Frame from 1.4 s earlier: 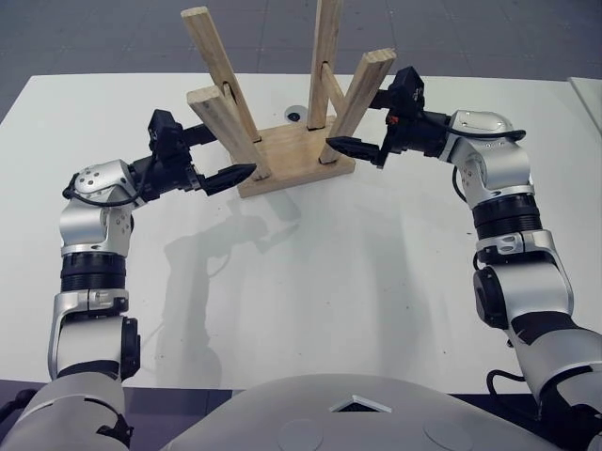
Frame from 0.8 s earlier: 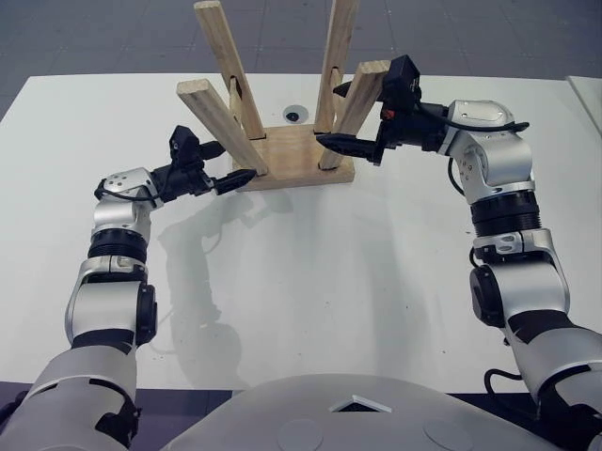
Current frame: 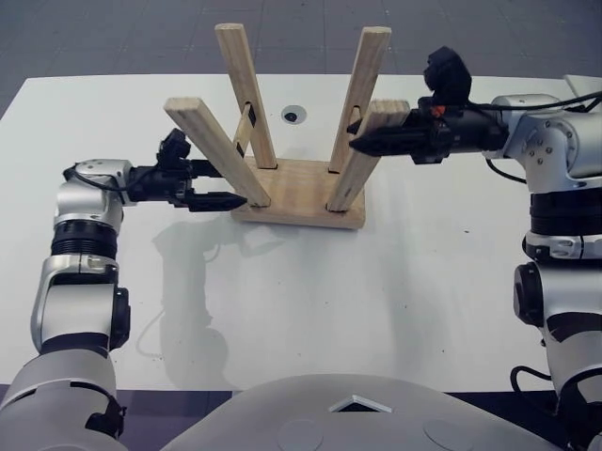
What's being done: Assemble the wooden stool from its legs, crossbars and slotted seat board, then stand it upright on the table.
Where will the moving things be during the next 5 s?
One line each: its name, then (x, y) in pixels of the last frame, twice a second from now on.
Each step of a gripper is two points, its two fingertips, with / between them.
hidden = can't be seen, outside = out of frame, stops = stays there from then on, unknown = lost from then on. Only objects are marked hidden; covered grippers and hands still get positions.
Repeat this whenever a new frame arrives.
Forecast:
wooden stool: (293, 136) (308, 117) (324, 111) (328, 109) (326, 105) (325, 105) (300, 126) (291, 149) (297, 149) (290, 152) (286, 143)
left gripper: (234, 171)/(247, 200) (198, 134)/(212, 163) (204, 143)/(220, 171) (206, 146)/(228, 177) (207, 154)/(230, 184) (195, 152)/(224, 180) (182, 140)/(208, 173) (213, 166)/(225, 206) (230, 171)/(239, 209) (228, 173)/(237, 201) (222, 169)/(229, 179)
right gripper: (346, 130)/(349, 144) (380, 79)/(378, 72) (435, 103)/(432, 98) (371, 171)/(344, 198) (367, 167)/(331, 197) (346, 160)/(314, 179) (337, 189)/(326, 207) (351, 203)/(343, 221) (361, 200)/(353, 219) (360, 198)/(353, 217) (366, 177)/(360, 188)

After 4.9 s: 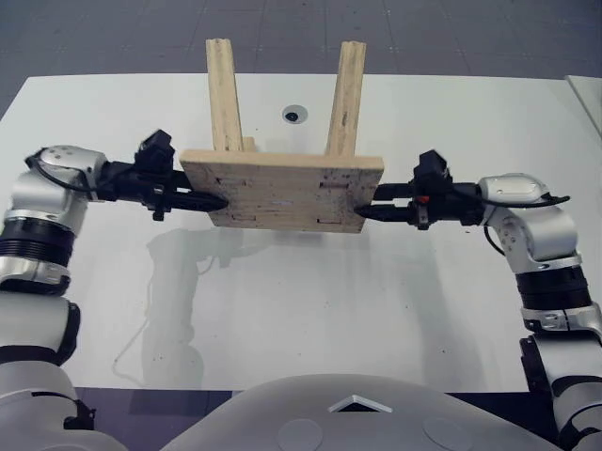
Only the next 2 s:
wooden stool: (284, 152) (300, 80) (309, 84) stops
left gripper: (222, 186)/(229, 202) (221, 58)/(229, 28) (246, 43)/(252, 0) (129, 35)/(131, 0) (150, 122)/(214, 126)
right gripper: (360, 194)/(354, 210) (400, 72)/(399, 48) (385, 48)/(383, 15) (471, 30)/(475, 20) (463, 146)/(404, 146)

